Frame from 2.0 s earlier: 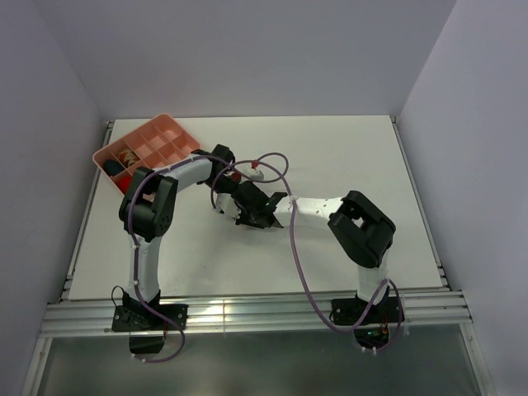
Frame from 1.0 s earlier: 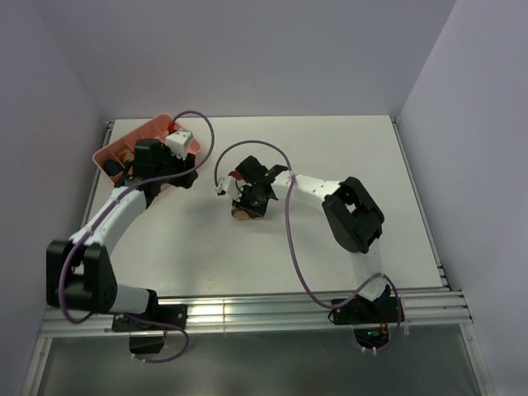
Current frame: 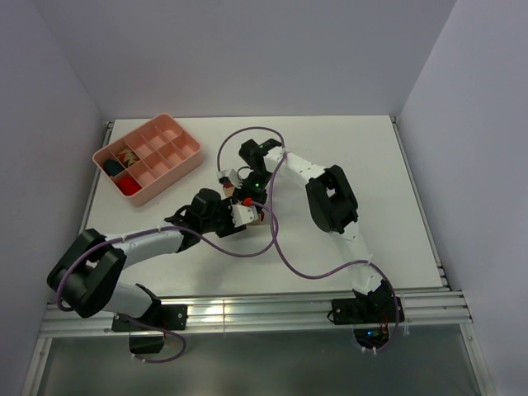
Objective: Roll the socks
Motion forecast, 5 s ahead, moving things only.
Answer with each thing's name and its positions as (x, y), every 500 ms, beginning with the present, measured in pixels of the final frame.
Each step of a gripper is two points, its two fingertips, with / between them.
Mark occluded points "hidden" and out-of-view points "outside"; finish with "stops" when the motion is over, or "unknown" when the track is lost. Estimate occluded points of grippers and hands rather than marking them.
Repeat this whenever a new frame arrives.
tan and red socks: (245, 209) (245, 210) (245, 210) (249, 211) (253, 213) (254, 215) (250, 219) (246, 223) (243, 225) (236, 221) (231, 226)
robot's left gripper: (234, 209)/(238, 223) (240, 211)/(243, 226) (243, 215)/(245, 226) (248, 220)/(248, 221) (250, 219)/(250, 219) (250, 224)/(251, 224) (246, 231)/(246, 231) (245, 233)/(245, 233) (244, 233)/(244, 233) (225, 210)/(232, 215) (168, 147)/(186, 148)
robot's right gripper: (251, 220)/(251, 219) (252, 223)/(252, 221) (252, 224)/(252, 223) (255, 223)/(258, 219) (287, 177)/(296, 174) (283, 191)/(294, 183) (256, 224)/(263, 210) (253, 237)/(257, 222) (253, 234)/(254, 227) (246, 226)/(247, 225) (243, 230)/(243, 227)

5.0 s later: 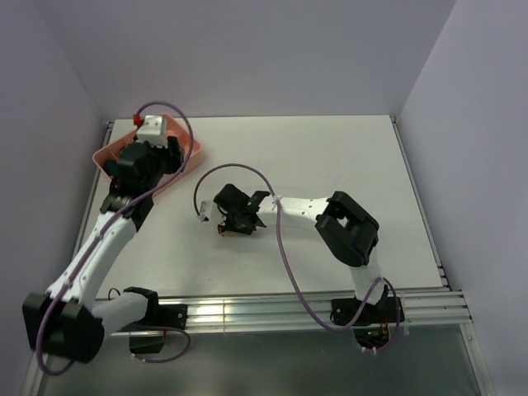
robot's left gripper: (165, 147)/(183, 149) (168, 174)/(191, 187) (216, 216)/(227, 237) (212, 227)/(225, 242) (196, 219)/(207, 217) (196, 231)/(204, 226) (204, 231)/(211, 226) (214, 225)/(218, 222) (222, 219)/(222, 219) (224, 215)/(224, 215) (223, 215)/(223, 215)
robot's right gripper: (243, 230)/(243, 227) (238, 233)/(238, 231) (241, 239)/(241, 237) (243, 245)/(243, 243) (243, 245)/(244, 243) (243, 245)/(243, 243) (242, 245)/(244, 243) (242, 245)/(244, 243) (243, 244)/(244, 242) (244, 242)/(245, 239) (245, 240)/(246, 238)

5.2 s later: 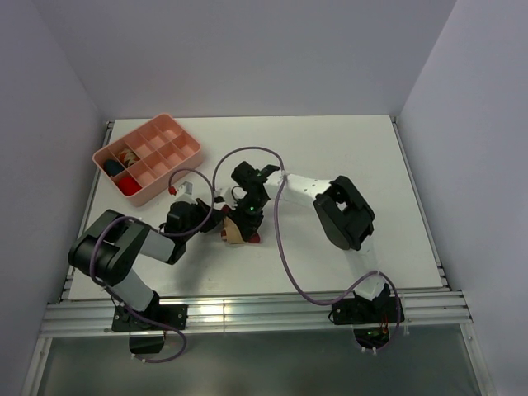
tan and red socks: (237, 229) (237, 229) (236, 229) (236, 229) (236, 229) (236, 229) (236, 229) (238, 228) (238, 227) (244, 223) (258, 226)
robot's left gripper: (225, 212)/(225, 212) (230, 210)/(230, 210) (228, 209)/(229, 209) (210, 205)/(222, 200) (216, 217)/(234, 222) (230, 219)/(244, 230) (227, 223)/(236, 239) (231, 226)/(239, 244) (233, 229)/(238, 242) (239, 230)/(242, 237) (251, 229)/(254, 235)
robot's right gripper: (245, 239)/(246, 237) (245, 238)/(246, 236) (244, 239)/(245, 237) (244, 239)/(245, 237) (244, 239)/(245, 237) (245, 239)/(245, 237) (245, 239)/(246, 237) (245, 239)/(246, 237) (245, 239)/(246, 237) (249, 235)/(252, 231) (283, 184)/(294, 182)

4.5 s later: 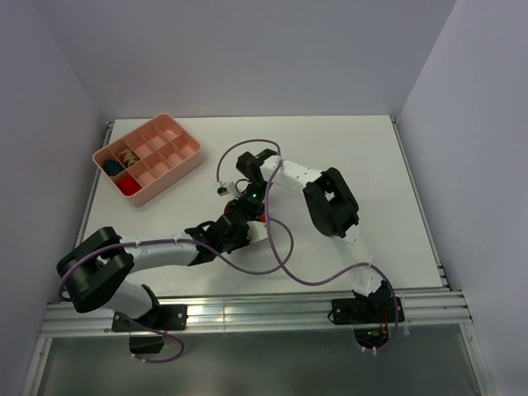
tan and red socks: (243, 223) (257, 226) (262, 224) (257, 223) (248, 222) (245, 221) (244, 221) (243, 221) (243, 220) (242, 219) (240, 217)
robot's left gripper: (239, 231)/(241, 237) (251, 229)/(254, 235) (255, 226)/(260, 230) (249, 228)/(254, 230) (240, 226)/(245, 226) (240, 226)/(244, 226) (240, 226)/(244, 225) (240, 226)/(244, 225) (223, 220)/(241, 220) (231, 220)/(251, 229) (244, 218)/(259, 228)
robot's right gripper: (248, 236)/(251, 232) (279, 186)/(290, 183) (296, 184)/(311, 186) (285, 204)/(298, 207) (265, 215)/(277, 218) (251, 213)/(263, 217) (245, 216)/(256, 221) (243, 217)/(247, 219) (246, 216)/(247, 216) stops

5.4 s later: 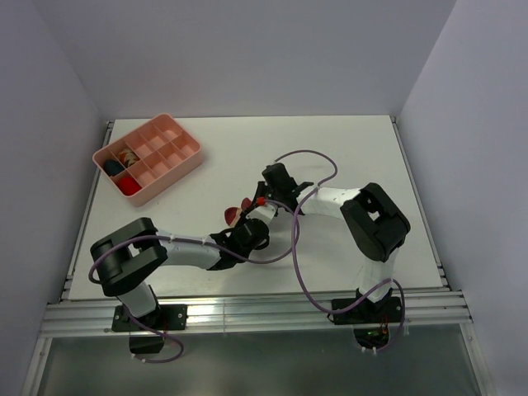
robot's left gripper: (247, 221)/(253, 224) (249, 221)/(249, 221) (239, 218)/(239, 218) (236, 217)/(236, 217) (233, 217)/(233, 217) (233, 217)/(235, 216) (221, 220)/(240, 220) (229, 219)/(249, 225) (236, 210)/(255, 217) (237, 209)/(254, 214) (241, 213)/(243, 214)
robot's right gripper: (248, 214)/(250, 214) (247, 209)/(255, 212) (248, 196)/(262, 202) (241, 207)/(254, 214) (236, 210)/(246, 216) (240, 212)/(240, 212) (241, 208)/(242, 209) stops

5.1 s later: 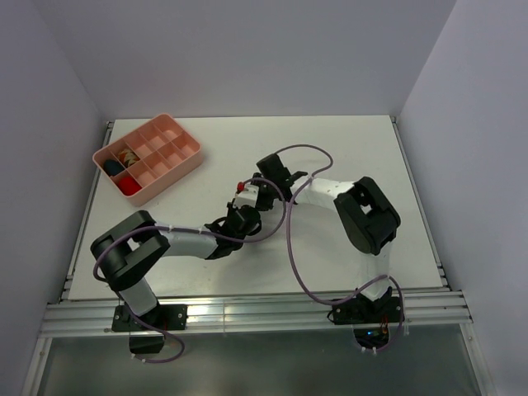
tan and red socks: hidden (241, 211) (240, 212) (239, 212) (240, 210) hidden hidden hidden hidden hidden (149, 168)
robot's left gripper: (241, 213)/(244, 214) (238, 213)/(241, 213) (236, 214)/(239, 214) (238, 215)/(241, 215) (223, 218)/(247, 221) (226, 210)/(249, 215) (234, 215)/(242, 218) (236, 212)/(244, 214) (217, 198)/(226, 198) (157, 165)/(166, 161) (143, 166)/(151, 161)
robot's right gripper: (242, 205)/(249, 208) (243, 201)/(258, 210) (237, 201)/(250, 211) (238, 205)/(240, 207) (237, 206)/(241, 208) (237, 206)/(241, 208) (237, 206)/(241, 208) (237, 200)/(247, 205) (280, 160)/(296, 172) (301, 179)/(320, 188) (296, 194)/(315, 201)

